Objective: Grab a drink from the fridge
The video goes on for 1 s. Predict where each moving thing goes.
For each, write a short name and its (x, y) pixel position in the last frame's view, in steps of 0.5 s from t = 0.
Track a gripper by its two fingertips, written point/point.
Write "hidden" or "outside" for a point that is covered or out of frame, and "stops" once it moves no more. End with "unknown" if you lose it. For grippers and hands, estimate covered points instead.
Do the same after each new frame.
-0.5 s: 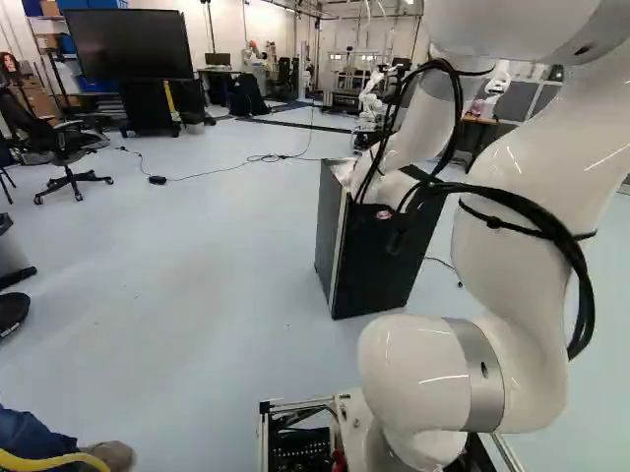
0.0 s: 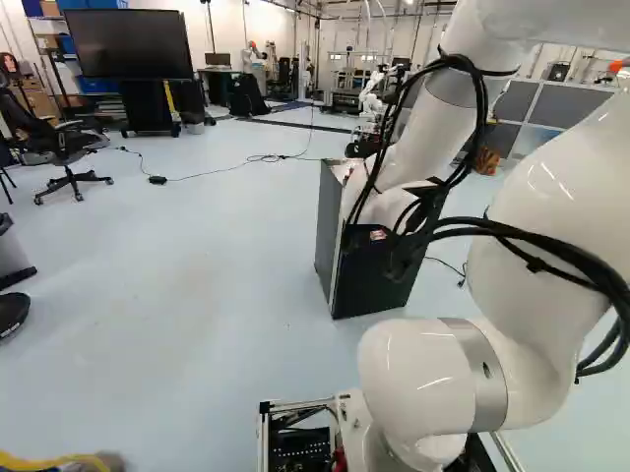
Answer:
red drink can: (354, 180) (352, 193) (349, 201)
robot gripper: (345, 178)/(367, 178) (341, 191)/(364, 191) (338, 200)/(362, 199)

